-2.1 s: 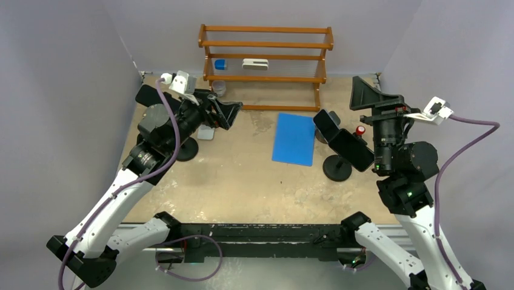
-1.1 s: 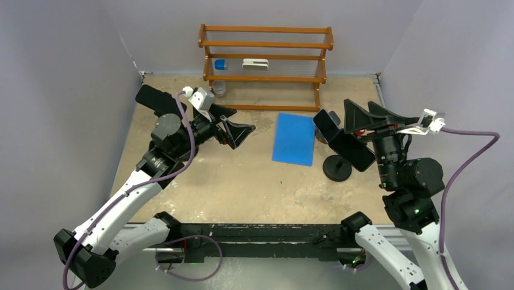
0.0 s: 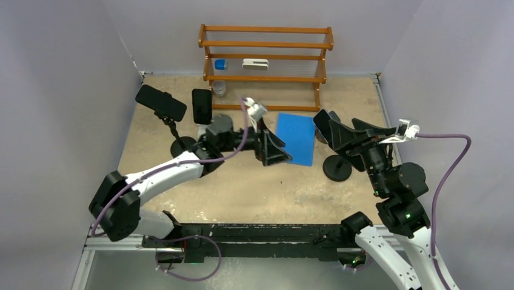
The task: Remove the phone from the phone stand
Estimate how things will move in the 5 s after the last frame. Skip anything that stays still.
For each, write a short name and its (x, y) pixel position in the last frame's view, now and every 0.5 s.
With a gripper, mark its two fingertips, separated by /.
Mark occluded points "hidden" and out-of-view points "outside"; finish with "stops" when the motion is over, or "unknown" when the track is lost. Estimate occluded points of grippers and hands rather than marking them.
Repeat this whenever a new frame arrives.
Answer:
black phone: (351, 150) (351, 150) (351, 150) (351, 150) (351, 150) (351, 150) (351, 150) (351, 151) (349, 154) (341, 161) (321, 167)
black round-base phone stand: (341, 162) (341, 162) (341, 162) (341, 162) (341, 162) (341, 162) (341, 162) (341, 162) (338, 165) (330, 172) (313, 178)
robot's left gripper: (286, 145)/(292, 157) (317, 151)/(327, 160) (333, 154)/(345, 158) (340, 158)/(349, 160) (347, 156)/(354, 158) (350, 157)/(354, 159) (350, 160)/(353, 161) (350, 160)/(353, 161) (347, 162)/(349, 164) (336, 168)/(339, 170) (318, 173)/(321, 175)
robot's right gripper: (332, 119)/(353, 117) (345, 120)/(365, 121) (355, 120)/(375, 123) (356, 120)/(377, 124) (358, 121)/(378, 125) (357, 122)/(378, 126) (359, 122)/(379, 126) (359, 122)/(380, 126) (364, 121)/(384, 125) (365, 120)/(385, 125) (359, 119)/(379, 122)

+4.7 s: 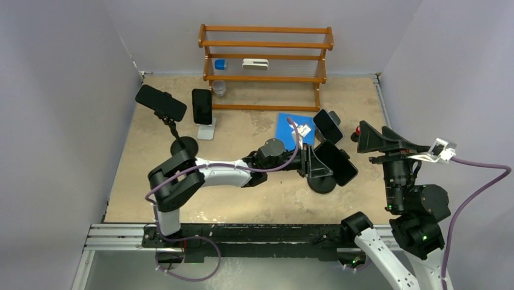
black phone: (336, 163) (314, 169) (286, 165) (274, 163) (268, 161) (266, 159) stops
black round-base phone stand: (326, 174) (307, 180) (283, 176) (273, 174) (268, 173) stops
robot's left gripper: (330, 171)/(333, 172) (309, 175)/(312, 176) (282, 171)/(285, 172) (267, 169)/(270, 170) (264, 169)/(268, 170) (262, 166)/(265, 167) (259, 164)/(262, 165) (258, 165)/(261, 165) (257, 166)/(260, 167) (257, 167)/(260, 167) (251, 166)/(260, 167)
robot's right gripper: (364, 120)/(385, 125) (354, 118)/(375, 120) (327, 113)/(346, 112) (282, 108)/(302, 107) (287, 125)/(309, 121) (283, 148)/(302, 136) (265, 170)/(282, 153) (262, 176)/(281, 158) stops

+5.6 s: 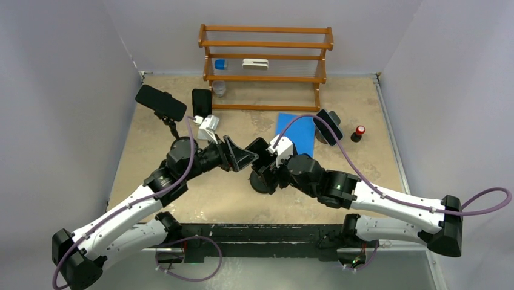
robot's left gripper: (248, 152)/(257, 155) (256, 151)/(259, 151) (260, 149)/(261, 149) (258, 148)/(260, 149) (258, 149)/(259, 149) (258, 149)/(259, 150) (252, 150)/(259, 152) (249, 162)/(256, 164) (256, 167)/(260, 170) stops
robot's right gripper: (259, 177)/(277, 160) (259, 176)/(279, 159) (267, 166)/(290, 152) (263, 175)/(284, 159) (261, 178)/(281, 161) (261, 178)/(279, 162) (262, 177)/(278, 162) (262, 177)/(278, 162) (261, 177)/(278, 163) (261, 176)/(278, 163) (257, 176)/(276, 160)

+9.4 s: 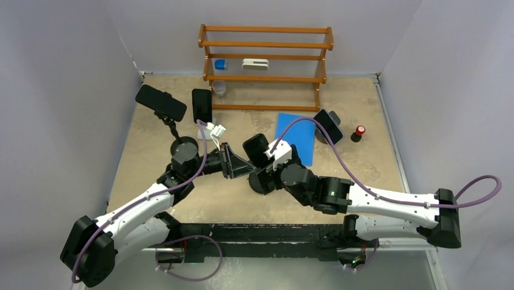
robot's left gripper: (255, 166)/(256, 167) (254, 166)/(256, 167) (254, 168)/(255, 169) (253, 167)/(254, 169) (250, 168)/(250, 168) (242, 155)/(249, 158) (246, 157)/(254, 161) (253, 165)/(256, 169) stops
robot's right gripper: (257, 174)/(279, 158) (255, 174)/(277, 159) (257, 175)/(274, 163) stops

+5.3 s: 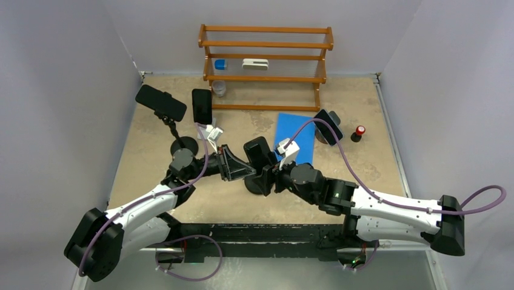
robot's left gripper: (254, 168)/(255, 170) (253, 169)/(254, 171) (253, 166)/(254, 168) (252, 163)/(254, 164) (253, 165)/(254, 166) (253, 164)/(254, 165) (252, 163)/(254, 164) (252, 163)/(254, 163) (250, 165)/(251, 167) (248, 168)/(249, 169) (248, 152)/(253, 154)
robot's right gripper: (255, 177)/(271, 167) (256, 178)/(272, 167) (255, 175)/(272, 164) (255, 175)/(272, 163) (255, 174)/(272, 163) (255, 172)/(277, 158) stops

